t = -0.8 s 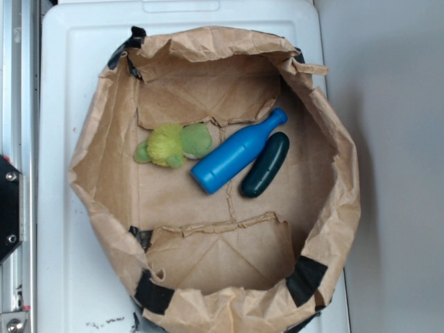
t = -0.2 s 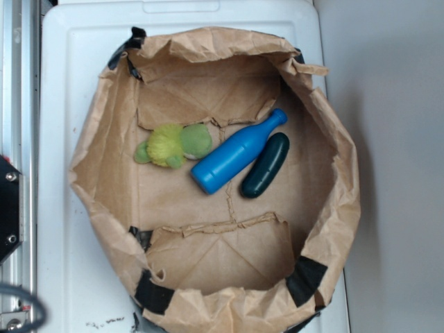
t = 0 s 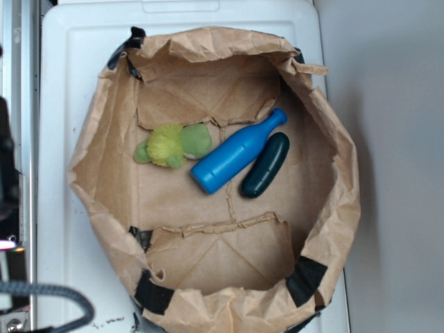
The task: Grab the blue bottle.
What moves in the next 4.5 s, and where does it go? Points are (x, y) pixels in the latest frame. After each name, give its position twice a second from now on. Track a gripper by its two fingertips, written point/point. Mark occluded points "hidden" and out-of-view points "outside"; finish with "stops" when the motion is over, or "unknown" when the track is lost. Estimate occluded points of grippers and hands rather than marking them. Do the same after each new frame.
blue plastic bottle: (236, 153) (236, 153) (236, 153) (236, 153) (236, 153) (236, 153) (236, 153) (236, 153) (242, 161) (248, 162)
dark green toy cucumber: (266, 165) (266, 165) (266, 165) (266, 165) (266, 165) (266, 165) (266, 165) (266, 165) (274, 185) (279, 190)
black robot gripper: outside outside (153, 222)/(157, 126) (164, 225)/(168, 128) (209, 218)/(213, 131) (249, 210)/(253, 129) (239, 198)/(243, 121) (207, 189)/(213, 118) (214, 198)/(219, 134) (227, 200)/(229, 144)

